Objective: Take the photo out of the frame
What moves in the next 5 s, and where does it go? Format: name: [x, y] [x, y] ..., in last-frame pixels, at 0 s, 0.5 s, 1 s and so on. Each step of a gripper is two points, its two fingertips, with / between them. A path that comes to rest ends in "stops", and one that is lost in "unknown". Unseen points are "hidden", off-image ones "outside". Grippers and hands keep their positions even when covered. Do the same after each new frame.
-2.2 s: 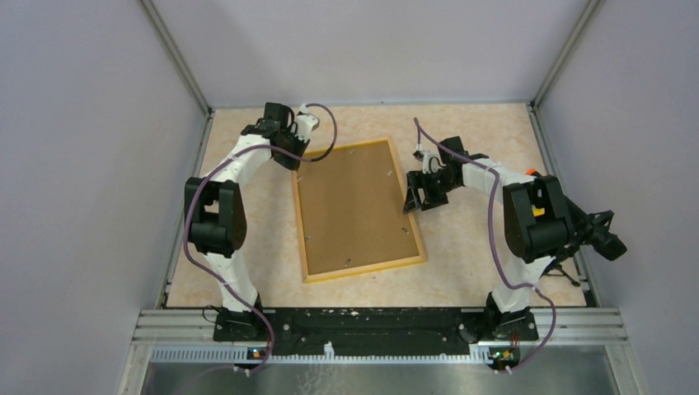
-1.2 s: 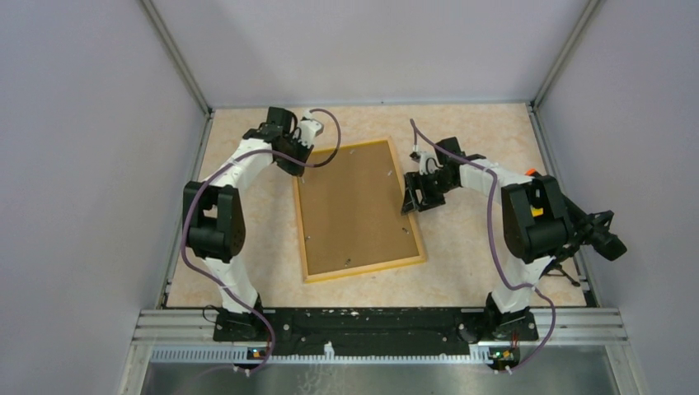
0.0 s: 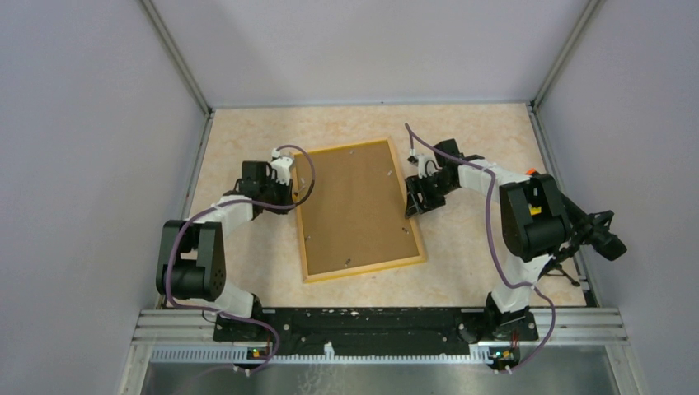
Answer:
orange-handled screwdriver: [295, 193] [294, 192] [292, 191] [292, 189] [295, 186] [301, 180] [309, 178] [300, 194] [328, 199] [340, 202] [340, 196]
robot's left gripper: [291, 204]/[294, 206] [289, 200]/[293, 201] [284, 201]/[288, 203] [284, 199]/[287, 201] [289, 197]/[292, 199] [299, 194]/[302, 195] [306, 183]/[309, 184] [293, 200]/[295, 203] [327, 211]/[329, 212] [337, 209]/[338, 210] [327, 192]/[336, 195]
robot's right gripper: [406, 216]/[418, 212] [407, 216]/[419, 212] [407, 216]/[419, 213] [406, 214]/[417, 211] [406, 214]/[417, 211] [406, 214]/[416, 211] [406, 214]/[416, 211] [404, 212]/[417, 206] [367, 204]/[371, 184] [356, 213]/[356, 201] [354, 201]/[354, 200]

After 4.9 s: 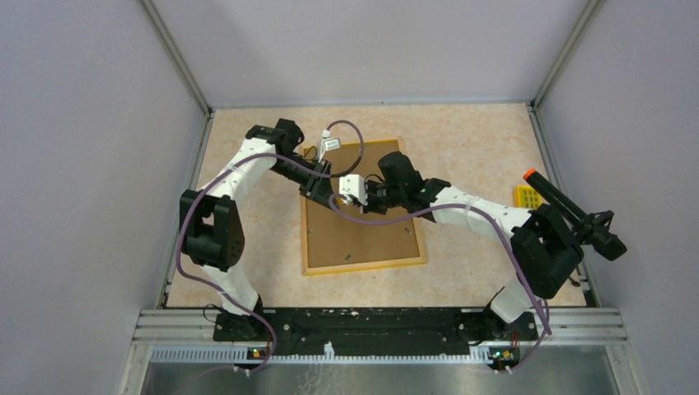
yellow wooden picture frame: [357, 204] [357, 204] [357, 204] [357, 204] [357, 204] [357, 204] [357, 204] [347, 180] stops
orange-handled screwdriver: [343, 202] [332, 180] [331, 167] [333, 174] [329, 181] [310, 200] [295, 209] hidden hidden hidden hidden
robot's left gripper: [336, 207]/[339, 208] [299, 160]/[312, 167] [317, 162]/[328, 164] [332, 170]/[334, 171] [323, 178]/[325, 179] [304, 206]/[306, 208] [295, 207]/[298, 209] [285, 203]/[288, 204] [291, 193]/[294, 195] [293, 187]/[296, 189] [291, 185]/[295, 187]
robot's right gripper: [355, 203]/[355, 203] [350, 188]/[350, 188] [340, 182]/[341, 182] [339, 184]/[340, 184] [352, 201]/[360, 180] [388, 249]/[388, 223] [384, 270]/[383, 248] [363, 239]/[365, 230] [364, 236]/[365, 231] stops

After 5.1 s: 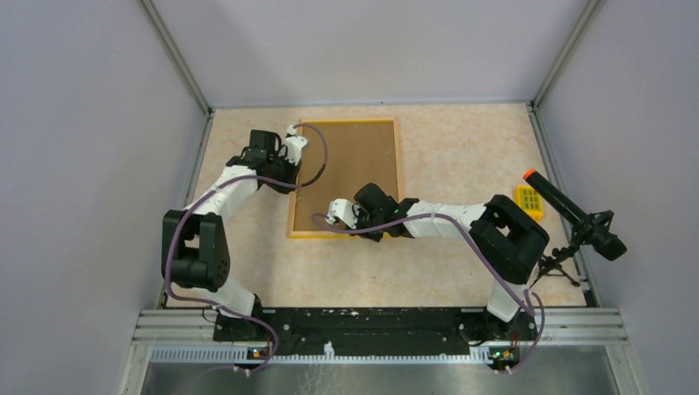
robot's left gripper: [292, 186]/[295, 188] [293, 187]/[296, 189] [295, 193]/[298, 195] [301, 194]/[304, 196] [301, 194]/[305, 196] [291, 193]/[294, 195] [294, 190]/[297, 192] [297, 190]/[301, 192] [310, 192]/[313, 193] [323, 183]/[326, 184] [337, 185]/[339, 185]
robot's right gripper: [363, 234]/[364, 230] [363, 234]/[364, 230] [363, 233]/[364, 230] [363, 234]/[364, 230] [363, 234]/[364, 230] [363, 234]/[364, 230] [363, 234]/[364, 230] [363, 234]/[364, 230] [363, 236]/[365, 228] [371, 223]/[377, 205] [352, 205]/[357, 193]

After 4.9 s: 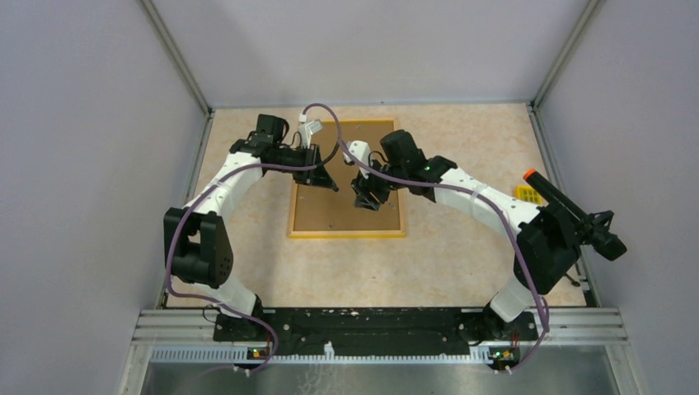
orange-handled screwdriver: [335, 189] [340, 187] [345, 186] [398, 174] hidden hidden hidden hidden [513, 211] hidden hidden
robot's left gripper: [333, 185]/[335, 185] [339, 185]/[341, 185] [341, 185]/[342, 184] [316, 172]/[331, 168] [312, 170]/[328, 166] [312, 171]/[329, 166] [312, 171]/[328, 166] [309, 171]/[327, 169] [300, 178]/[318, 182] [344, 190]/[352, 211] [363, 223]/[363, 242]
robot's right gripper: [355, 204]/[360, 190] [348, 206]/[351, 197] [348, 197]/[348, 197] [397, 194]/[397, 193] [468, 210]/[469, 210] [502, 226]/[502, 226] [507, 229]/[514, 228] [494, 221]/[510, 217] [437, 184]/[461, 173] [405, 176]/[427, 171] [401, 180]/[423, 181]

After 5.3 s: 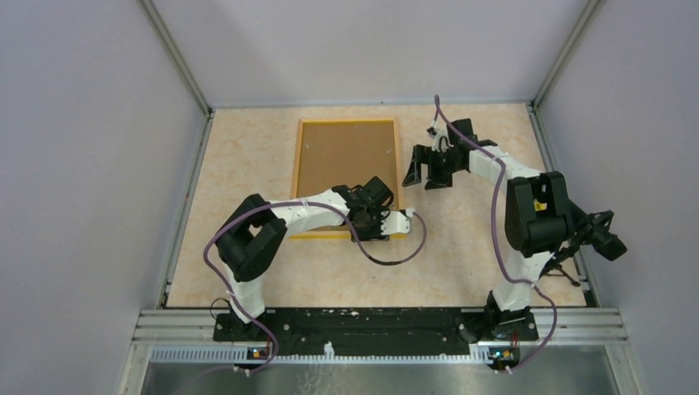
yellow wooden picture frame: [347, 177] [347, 177] [347, 178] [349, 181] [349, 183] [348, 184] [347, 180] [352, 165] [365, 131] [378, 98] [365, 121]
robot's left gripper: [365, 227]/[365, 240] [366, 234]/[366, 237] [367, 235]/[367, 238] [370, 232]/[371, 235] [370, 237]/[370, 240] [372, 237]/[372, 240] [361, 211]/[365, 236] [312, 157]/[331, 175] [288, 141]/[311, 150] [238, 122]/[267, 123] [215, 129]/[244, 122]
robot's right gripper: [404, 184]/[425, 187] [404, 188]/[423, 193] [397, 192]/[412, 202] [391, 188]/[401, 201] [383, 188]/[387, 199] [380, 194]/[382, 200] [376, 192]/[377, 195] [378, 180]/[380, 183] [390, 161]/[394, 162] [407, 124]/[411, 121] [389, 133]/[391, 127]

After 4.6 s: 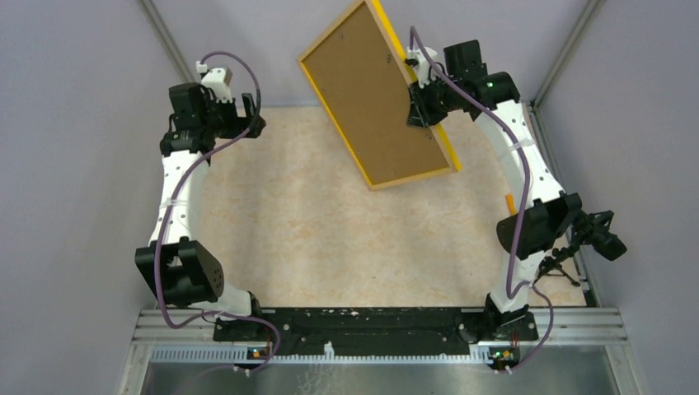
yellow wooden picture frame: [379, 96] [364, 130] [362, 167] [359, 171] [354, 165] [353, 174] [351, 178] [351, 178] [351, 178] [351, 183] [351, 201]
robot's left gripper: [236, 121]/[265, 122] [214, 130]/[244, 123] [212, 132]/[241, 124] [217, 138]/[245, 131] [227, 148]/[253, 140] [234, 154]/[259, 146] [239, 157]/[263, 150] [261, 173]/[283, 171] [267, 167]/[289, 168] [281, 171]/[297, 173] [284, 188]/[290, 188]
robot's right gripper: [407, 122]/[411, 120] [388, 135]/[390, 129] [381, 175]/[381, 170] [384, 192]/[385, 187] [379, 194]/[379, 188] [374, 208]/[377, 187] [365, 241]/[362, 210] [365, 199]/[377, 174] [403, 179]/[427, 171] [409, 168]/[426, 165] [417, 179]/[423, 178]

